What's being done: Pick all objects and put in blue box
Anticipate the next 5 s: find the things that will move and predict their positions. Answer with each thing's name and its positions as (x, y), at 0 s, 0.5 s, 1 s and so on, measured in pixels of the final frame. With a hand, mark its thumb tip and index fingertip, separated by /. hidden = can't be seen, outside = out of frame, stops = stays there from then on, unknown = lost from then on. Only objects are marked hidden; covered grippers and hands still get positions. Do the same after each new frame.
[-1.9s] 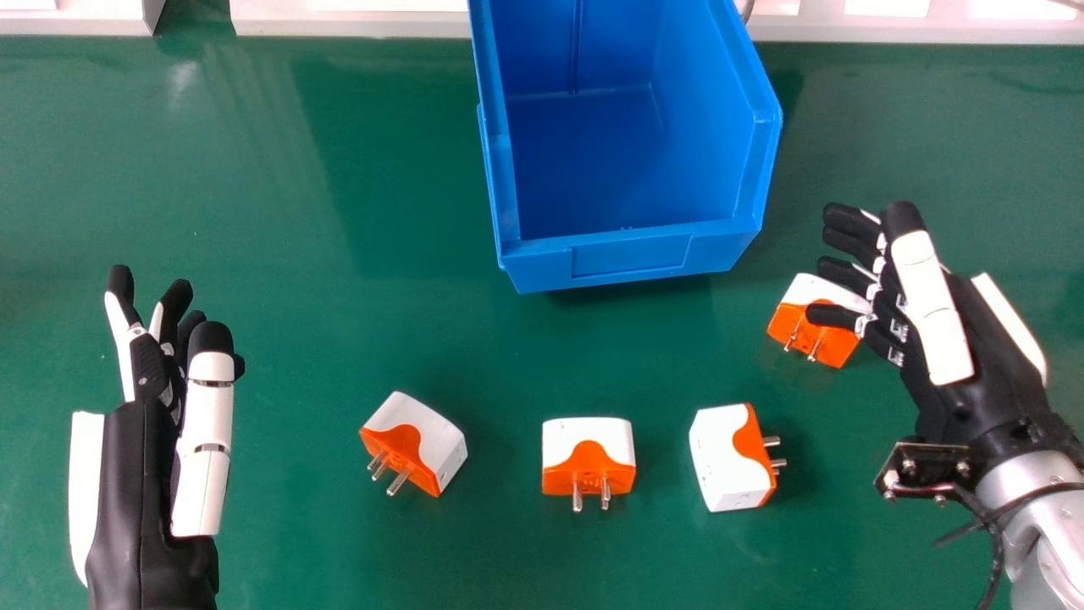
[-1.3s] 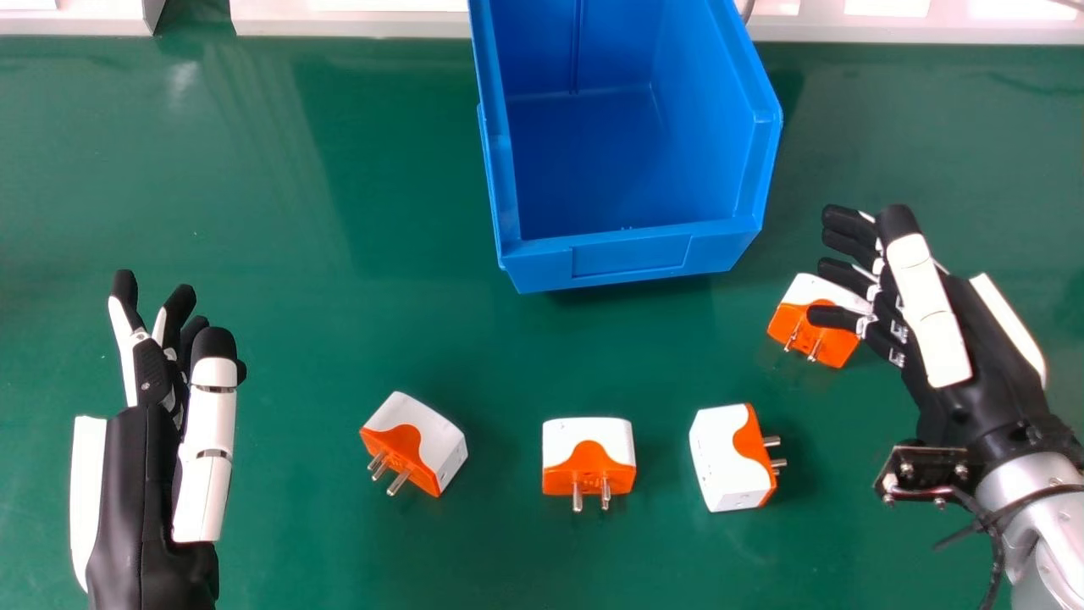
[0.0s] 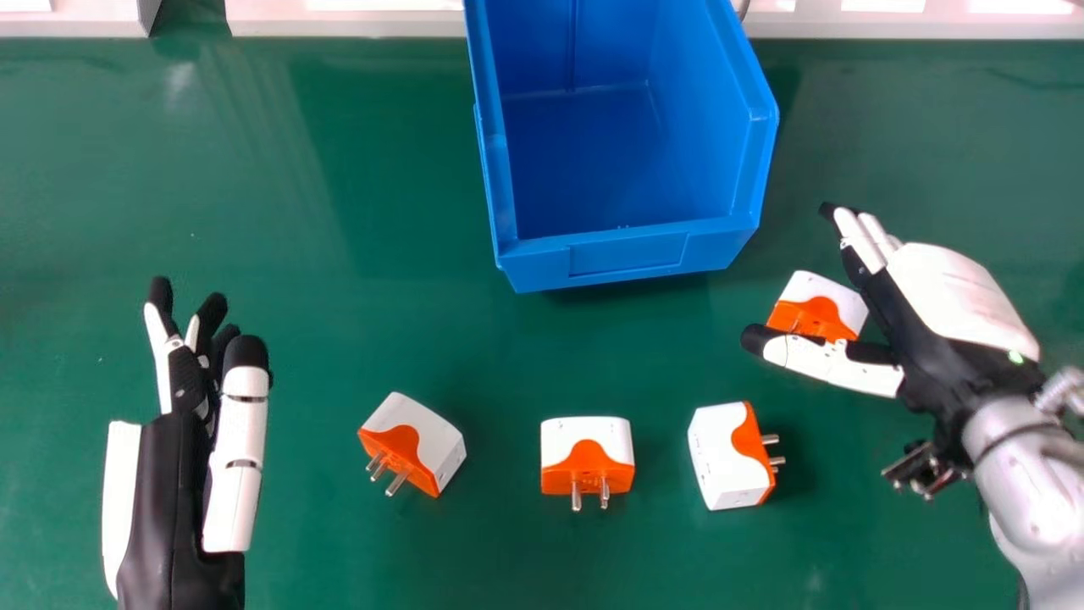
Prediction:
white and orange plug adapter: (820, 317) (820, 317) (820, 317) (820, 317) (820, 317) (818, 310) (817, 303) (821, 309) (825, 316) (795, 303) (733, 247)
left robot hand: (246, 342)/(161, 283) (244, 341)/(161, 283) (234, 344)/(149, 286) (227, 349)/(135, 291) (222, 342)/(129, 283) (223, 342)/(129, 282) (223, 341)/(129, 280) (224, 338)/(129, 276) stops
right robot hand: (749, 337)/(825, 208) (745, 346)/(806, 229) (766, 344)/(823, 222) (786, 371)/(833, 244) (788, 366)/(828, 246) (784, 357)/(825, 249) (781, 348)/(821, 251) (770, 341)/(830, 259) (765, 340)/(837, 264) (739, 335)/(808, 249) (681, 288)/(747, 193)

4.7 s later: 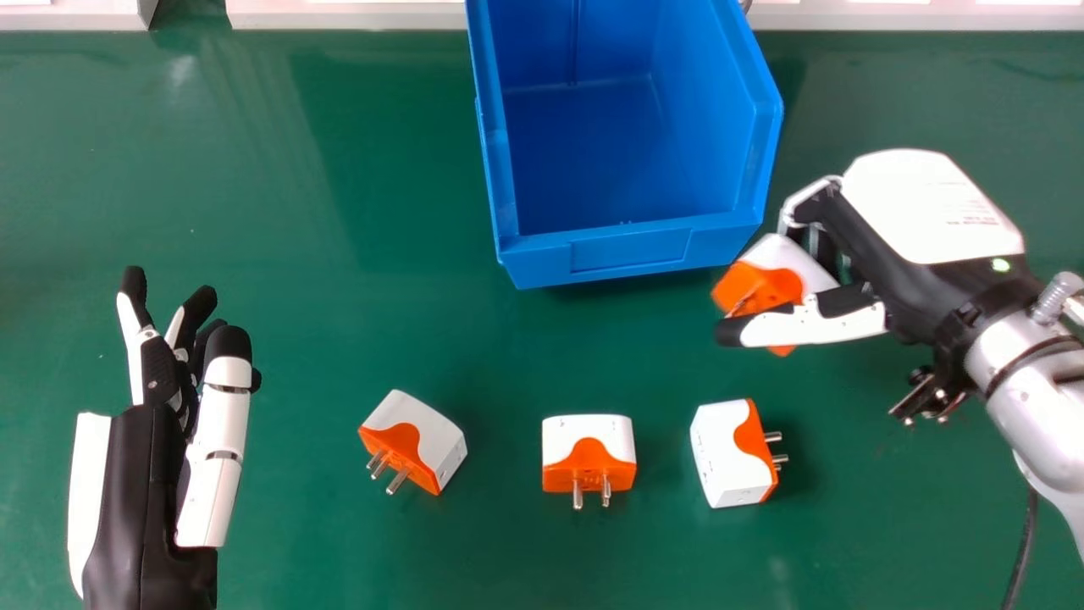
white and orange plug adapter: (776, 293) (705, 216) (634, 138) (591, 102) (592, 136) (621, 169) (660, 182) stops
left robot hand: (229, 332)/(135, 273) (228, 331)/(134, 271) (227, 330)/(133, 269) (225, 329)/(130, 268) (223, 329)/(127, 269) (226, 327)/(129, 267) (227, 325)/(131, 263) (229, 322)/(135, 262) (235, 315)/(140, 259) stops
right robot hand: (722, 332)/(789, 239) (654, 258)/(718, 163) (587, 184)/(647, 86) (551, 150)/(604, 53) (556, 157)/(591, 44) (557, 143)/(587, 2) (583, 216)/(629, 39) (672, 376)/(683, 161) (755, 484)/(718, 293) (755, 521)/(713, 352) (754, 515)/(712, 362)

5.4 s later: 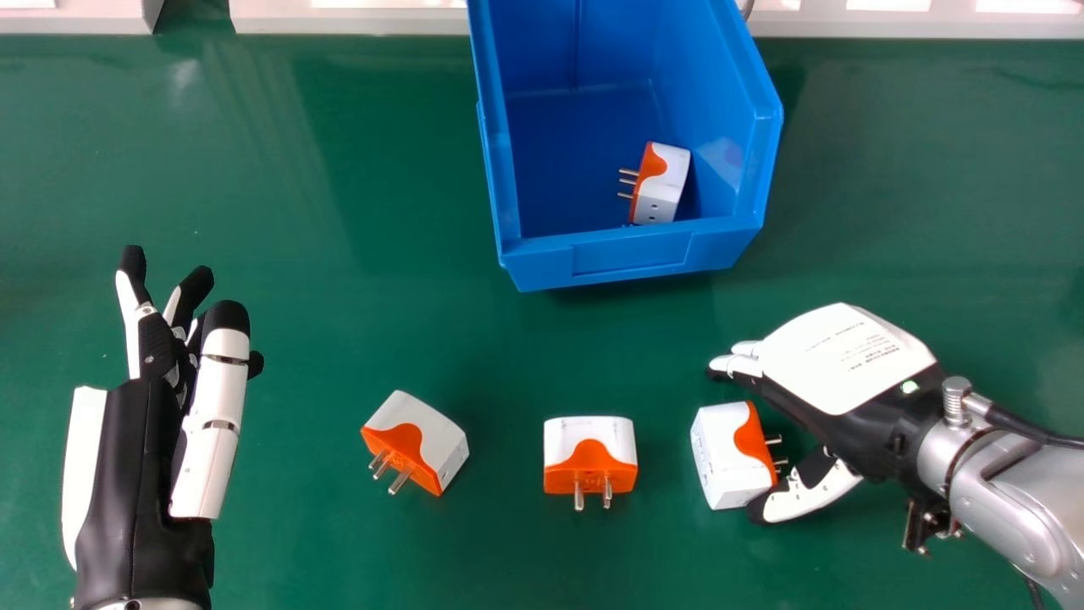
white and orange plug adapter: (733, 456) (731, 443) (720, 433) (678, 438) (669, 439) (669, 439) (669, 439) (669, 439) (669, 439) (669, 436) (666, 423)
left robot hand: (227, 308)/(134, 251) (223, 306)/(130, 250) (219, 302)/(127, 248) (216, 295)/(126, 240) (216, 293)/(127, 239) (217, 294)/(128, 240) (216, 294)/(128, 240) (211, 291)/(123, 237) stops
right robot hand: (754, 510)/(711, 371) (759, 492)/(728, 380) (764, 476)/(744, 388) (767, 469)/(756, 398) (765, 470)/(756, 403) (712, 506)/(690, 359) (664, 539)/(649, 306) (653, 546)/(640, 332) (664, 524)/(648, 340) (666, 499)/(654, 367) (652, 480)/(652, 372)

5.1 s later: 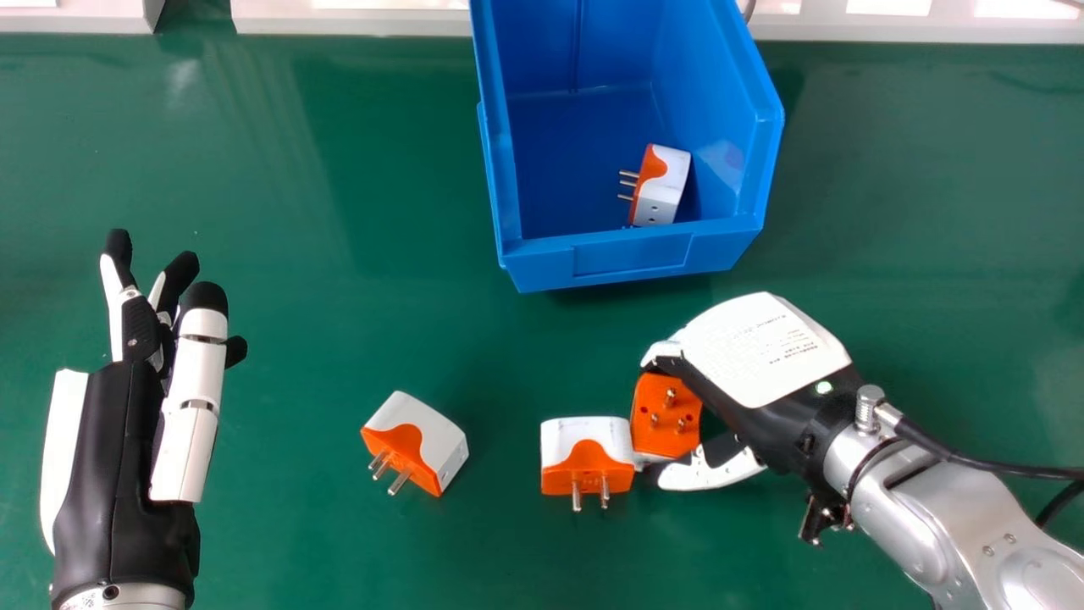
white and orange plug adapter: (666, 420) (693, 452) (740, 386) (669, 215) (627, 117) (645, 131) (623, 151) (590, 173) (568, 188) stops
left robot hand: (205, 288)/(119, 236) (203, 288)/(119, 236) (202, 281)/(117, 227) (205, 274)/(120, 220) (207, 285)/(120, 234) (202, 292)/(122, 235) (206, 290)/(124, 233) (212, 287)/(126, 229) (215, 283)/(128, 226) (217, 281)/(133, 223) (222, 279)/(137, 222)
right robot hand: (649, 476)/(652, 373) (655, 503)/(681, 396) (747, 459)/(718, 329) (664, 291)/(652, 156) (622, 185)/(613, 61) (640, 196)/(627, 78) (613, 175)/(628, 54) (575, 145)/(625, 20) (559, 212)/(638, 56) (571, 403)/(639, 204) (573, 529)/(598, 338)

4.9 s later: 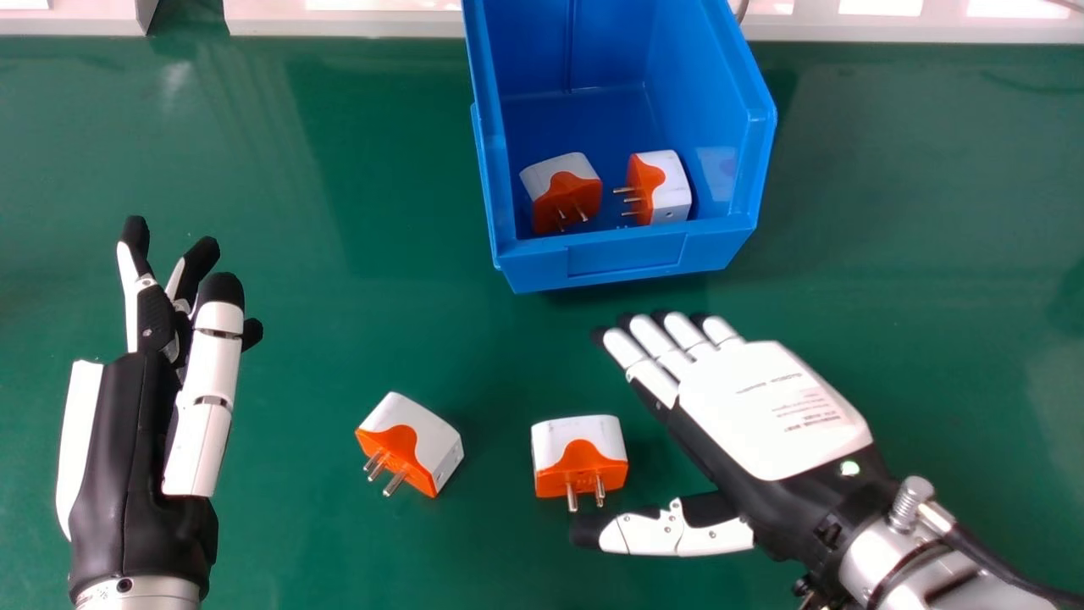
white and orange plug adapter: (584, 456) (583, 453) (582, 450) (581, 447) (601, 455) (621, 462) (640, 451) (653, 370) (667, 288) (652, 80) (635, 83)
right robot hand: (574, 529)/(600, 336) (570, 529)/(590, 346) (565, 530)/(580, 356) (561, 530)/(571, 366) (579, 528)/(580, 389) (597, 525)/(589, 412) (613, 508)/(598, 413) (618, 427)/(607, 323) (623, 347)/(616, 234) (594, 132)/(606, 24) (584, 129)/(591, 30)

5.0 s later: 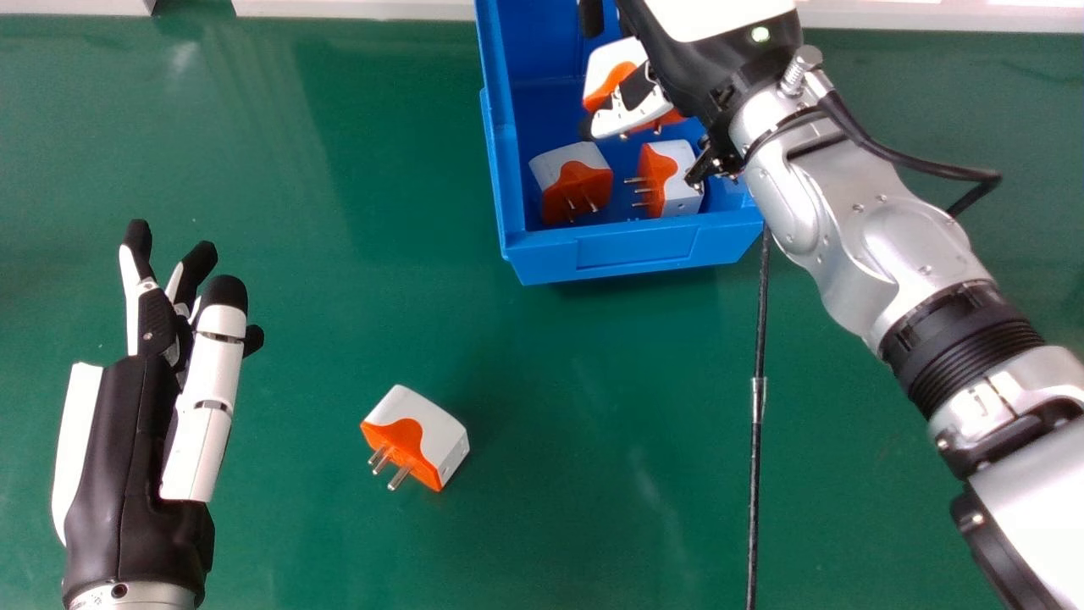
white and orange plug adapter: (635, 83) (605, 96) (574, 109) stops
right robot hand: (584, 129)/(591, 30) (557, 107)/(596, 16) (530, 84)/(601, 1) (559, 228)/(635, 17) (552, 407)/(607, 164) (470, 556)/(466, 315) (395, 571)/(369, 355) (384, 549)/(361, 361) (386, 544)/(365, 370) (389, 525)/(371, 374) (384, 512)/(373, 378)

